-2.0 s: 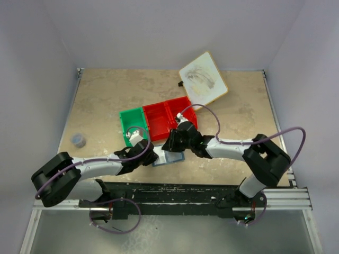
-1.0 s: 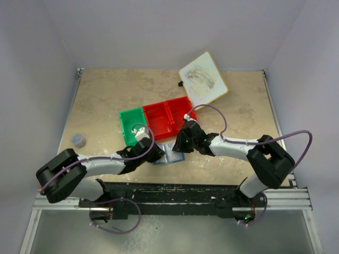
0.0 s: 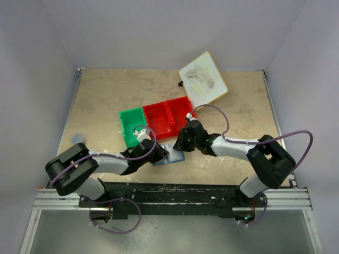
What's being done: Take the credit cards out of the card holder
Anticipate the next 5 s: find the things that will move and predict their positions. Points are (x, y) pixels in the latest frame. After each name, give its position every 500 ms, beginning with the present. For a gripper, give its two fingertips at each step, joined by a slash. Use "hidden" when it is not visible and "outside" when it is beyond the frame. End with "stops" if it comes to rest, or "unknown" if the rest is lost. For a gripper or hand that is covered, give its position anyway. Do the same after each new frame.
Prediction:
white credit card with black stripe: (173, 153) (173, 152) (172, 152) (171, 152) (171, 152) (168, 152) (166, 153) (165, 153) (165, 153) (163, 152) (161, 152)
robot's left gripper: (166, 154)/(168, 152) (167, 153)/(168, 152) (167, 153)/(168, 153) (167, 153)/(168, 153) (166, 152)/(167, 152) (163, 154)/(164, 154) (161, 154)/(161, 154) (161, 154)/(162, 154) (163, 154)/(165, 153) (161, 152)/(161, 152) (156, 150)/(157, 150)
robot's right gripper: (174, 148)/(177, 148) (175, 148)/(178, 148) (176, 148)/(179, 149) (173, 147)/(176, 148) (173, 147)/(176, 148) (174, 147)/(177, 148) (175, 147)/(178, 147) (168, 150)/(171, 150) (167, 151)/(170, 151) (168, 151)/(171, 151) (170, 146)/(173, 146)

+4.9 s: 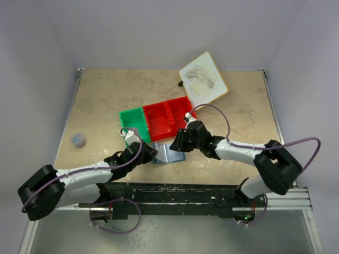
robot's left gripper: (156, 151)/(157, 151) (158, 149)/(159, 149) (156, 154)/(158, 153) (157, 155)/(162, 153) (154, 155)/(161, 152) (153, 157)/(159, 153) (154, 157)/(157, 155) (152, 157)/(153, 156) (148, 155)/(149, 155) (152, 149)/(153, 148) (153, 156)/(157, 155)
robot's right gripper: (170, 148)/(174, 148) (169, 144)/(173, 144) (164, 153)/(168, 154) (164, 154)/(168, 154) (163, 155)/(167, 155) (162, 155)/(165, 155) (160, 155)/(163, 155) (159, 154)/(162, 155) (159, 152)/(163, 152) (166, 144)/(172, 144) (166, 151)/(172, 151)

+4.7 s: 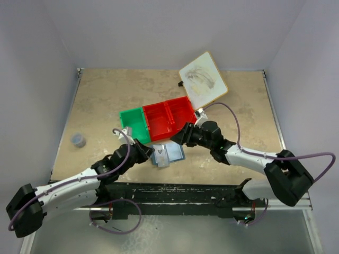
white credit card with black stripe: (162, 156) (162, 157) (161, 157) (161, 157) (160, 156) (161, 154) (161, 154) (163, 147) (169, 124) hidden hidden
robot's left gripper: (153, 149)/(154, 149) (155, 156)/(160, 155) (160, 147)/(166, 147) (159, 154)/(163, 154) (155, 155)/(159, 155) (154, 155)/(157, 155) (153, 155)/(156, 155) (150, 153)/(155, 152) (140, 140)/(150, 138) (123, 142)/(134, 138) (113, 141)/(124, 136)
robot's right gripper: (170, 138)/(176, 139) (166, 159)/(172, 160) (165, 164)/(170, 166) (165, 163)/(168, 165) (163, 163)/(163, 163) (159, 159)/(160, 160) (158, 158)/(160, 158) (160, 154)/(160, 154) (168, 129)/(168, 129) (166, 113)/(166, 113) (159, 111)/(159, 111)

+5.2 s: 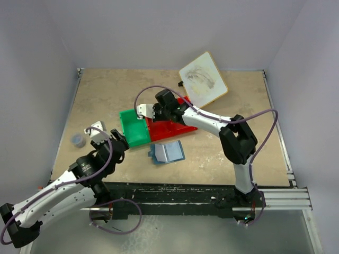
joined green and red bins: (158, 121) (160, 122) (159, 120) (156, 117) (154, 117) stops
robot's left gripper: (113, 142)/(124, 137) (113, 143)/(125, 137) (112, 143)/(123, 137) (111, 143)/(123, 137) (111, 143)/(122, 137) (111, 144)/(122, 137) (113, 143)/(124, 137) (145, 137)/(156, 135) (159, 147)/(166, 147) (150, 155)/(157, 155) (150, 154)/(155, 154)
robot's right gripper: (159, 113)/(159, 113) (160, 113)/(160, 113) (159, 109)/(159, 109) (157, 108)/(157, 108) (156, 110)/(156, 107) (154, 114)/(155, 108) (151, 104)/(156, 94) (175, 123)/(189, 120) (175, 141)/(181, 142) (172, 146)/(176, 146) (170, 146)/(174, 147)

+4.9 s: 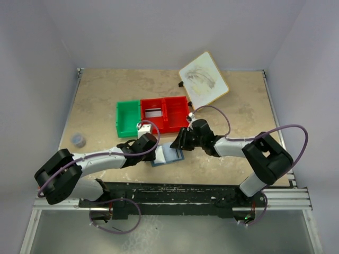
blue card holder: (166, 155) (162, 155) (158, 156) (158, 156) (157, 156) stops
robot's left gripper: (150, 154)/(155, 154) (148, 154)/(152, 154) (142, 151)/(146, 150) (136, 151)/(140, 150) (127, 145)/(132, 144) (146, 146)/(150, 145) (146, 154)/(147, 154) (150, 152)/(152, 151) (152, 154)/(154, 153) stops
robot's right gripper: (170, 147)/(175, 147) (163, 145)/(168, 145) (162, 146)/(168, 147) (160, 148)/(165, 148) (149, 152)/(152, 152) (149, 154)/(152, 154) (150, 155)/(152, 155) (156, 145)/(159, 145) (164, 149)/(167, 150) (163, 149)/(165, 149) (162, 149)/(164, 149)

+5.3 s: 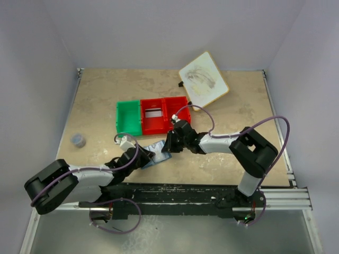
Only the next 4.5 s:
blue card holder: (154, 155) (153, 155) (151, 156) (150, 157) (149, 158) (148, 158) (147, 159) stops
robot's left gripper: (152, 154)/(154, 153) (151, 154)/(152, 154) (147, 156)/(148, 156) (144, 158)/(145, 158) (142, 159)/(143, 159) (141, 159)/(142, 158) (137, 160)/(138, 159) (136, 160)/(136, 160) (139, 160)/(143, 158) (139, 161)/(141, 159)
robot's right gripper: (162, 151)/(163, 151) (161, 152)/(162, 152) (159, 152)/(161, 152) (159, 152)/(160, 152) (157, 147)/(159, 147) (148, 151)/(150, 151) (147, 153)/(149, 152) stops

